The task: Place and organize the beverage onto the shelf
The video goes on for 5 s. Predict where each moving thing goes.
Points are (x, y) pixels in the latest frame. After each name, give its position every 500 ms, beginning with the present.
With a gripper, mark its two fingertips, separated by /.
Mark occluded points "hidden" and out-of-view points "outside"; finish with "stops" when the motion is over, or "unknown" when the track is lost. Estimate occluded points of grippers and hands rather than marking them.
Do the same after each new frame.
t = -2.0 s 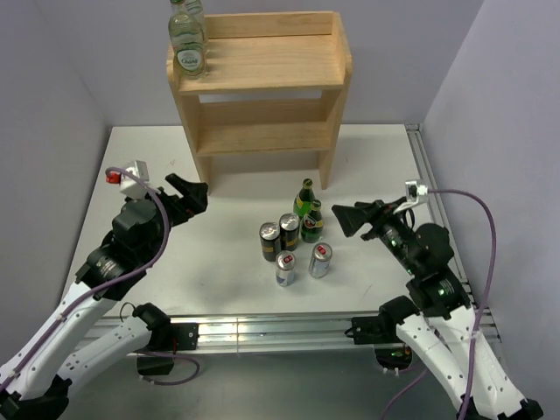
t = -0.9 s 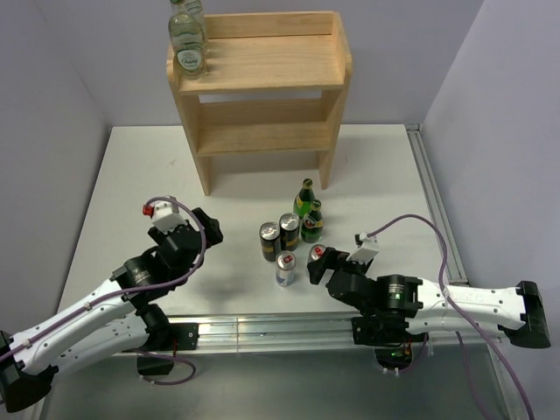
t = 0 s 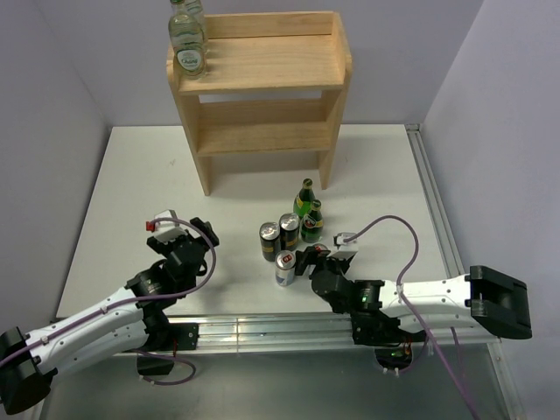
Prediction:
silver and blue Red Bull can: (318, 261) (318, 257) (320, 253) (331, 209) (331, 127) (312, 46) (325, 40) stops
robot's right gripper: (298, 251)/(325, 252) (298, 250)/(325, 251) (305, 247)/(323, 248) (305, 204)/(324, 206) (301, 97)/(326, 98) (295, 37)/(320, 38) (315, 36)/(338, 38) (309, 35)/(337, 39) (301, 34)/(338, 39) (303, 48)/(340, 53) (309, 78)/(350, 85)

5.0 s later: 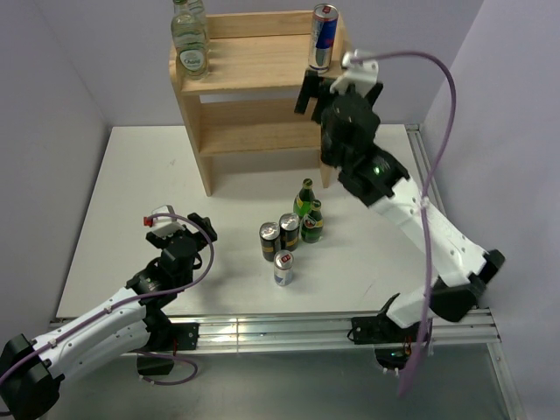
silver and blue Red Bull can: (283, 268) (283, 268) (283, 268) (284, 265) (286, 255) (284, 261) (290, 135) (288, 65) (282, 47) (291, 42) (294, 40)
robot's right gripper: (308, 84)/(348, 91) (277, 238)/(309, 233) (283, 288)/(313, 283) (271, 272)/(300, 270) (273, 262)/(292, 260) (274, 268)/(292, 265) (273, 162)/(296, 160) (263, 57)/(287, 57) (270, 54)/(293, 53) (281, 47)/(305, 47) (274, 53)/(310, 55)

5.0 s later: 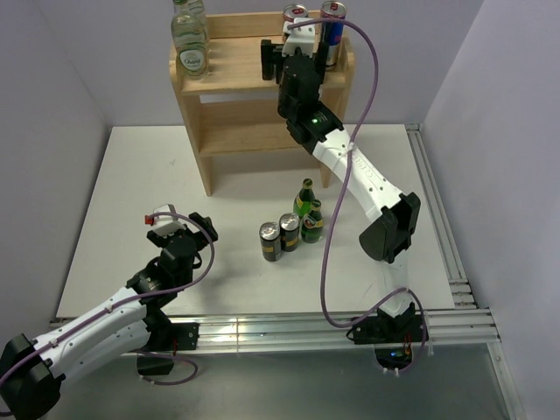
black and yellow can: (270, 241) (270, 241) (270, 241) (270, 241) (270, 241) (270, 241) (261, 238) (249, 228) (236, 185) (223, 142) (214, 116)
robot's left gripper: (180, 229)/(208, 218) (180, 229)/(207, 218) (182, 229)/(209, 219) (232, 238)/(254, 248) (248, 247)/(271, 258) (261, 236)/(287, 246) (270, 226)/(286, 233) (252, 228)/(270, 232) (218, 142)/(239, 140) (212, 130)/(233, 127) (205, 123)/(225, 119)
robot's right gripper: (274, 54)/(309, 55) (269, 73)/(306, 74) (278, 174)/(314, 172) (293, 232)/(326, 232) (313, 239)/(344, 242) (319, 242)/(349, 245) (319, 245)/(349, 248) stops

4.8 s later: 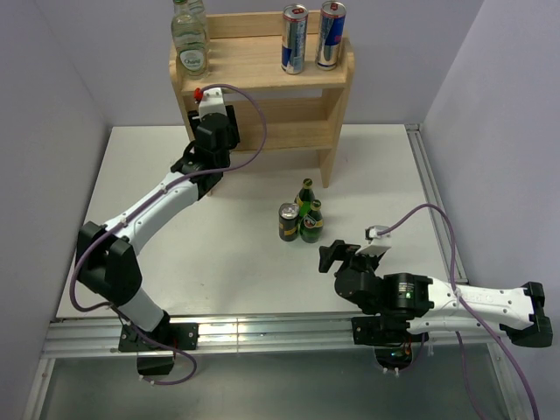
black and yellow can: (289, 222) (289, 222) (289, 222) (289, 222) (289, 222) (289, 222) (289, 222) (290, 222) (290, 222) (288, 219) (282, 212)
robot's left gripper: (207, 125)/(227, 122) (205, 115)/(225, 111) (203, 109)/(223, 103) (205, 106)/(225, 100) (205, 105)/(229, 99) (208, 118)/(239, 112) (204, 145)/(238, 140) (237, 232)/(264, 238) (271, 237)/(296, 245) (280, 221)/(305, 228) (282, 210)/(299, 214)

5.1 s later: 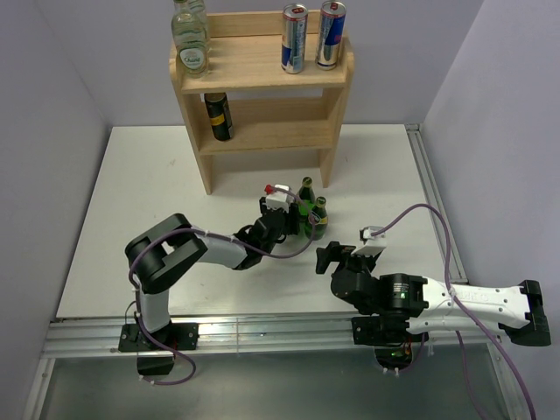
black and yellow can: (219, 115) (219, 115) (219, 115) (218, 115) (215, 112) (209, 110) stops
black and yellow can: (281, 210) (264, 190) (242, 126) (242, 118) (240, 114) (234, 114) stops
robot's left gripper: (282, 209)/(299, 213) (263, 195)/(282, 198) (235, 125)/(256, 124) (235, 119)/(255, 118) (229, 117)/(249, 115) (221, 117)/(245, 113) (220, 126)/(251, 121) (220, 143)/(251, 139) (225, 197)/(257, 196) (209, 234)/(239, 233) (207, 235)/(236, 234)
robot's right gripper: (318, 249)/(348, 251) (318, 249)/(348, 251) (319, 249)/(348, 251) (319, 249)/(348, 251) (318, 249)/(348, 251) (318, 249)/(348, 251) (318, 249)/(348, 251) (318, 249)/(348, 251) (300, 253)/(330, 250) (304, 238)/(333, 239) (299, 225)/(327, 229)

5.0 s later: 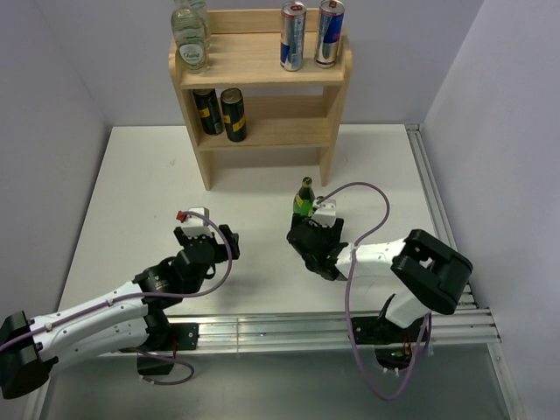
green glass bottle: (317, 220) (317, 214) (317, 215) (311, 225) (306, 186) (311, 137) (306, 119) (308, 117) (310, 115) stops
robot's right gripper: (299, 226)/(327, 230) (304, 214)/(327, 220) (305, 216)/(327, 222) (296, 231)/(320, 233) (287, 190)/(314, 191) (298, 144)/(324, 147) (294, 126)/(320, 129) (299, 118)/(323, 123) (307, 116)/(330, 123) (301, 113)/(330, 123) (301, 121)/(330, 130)

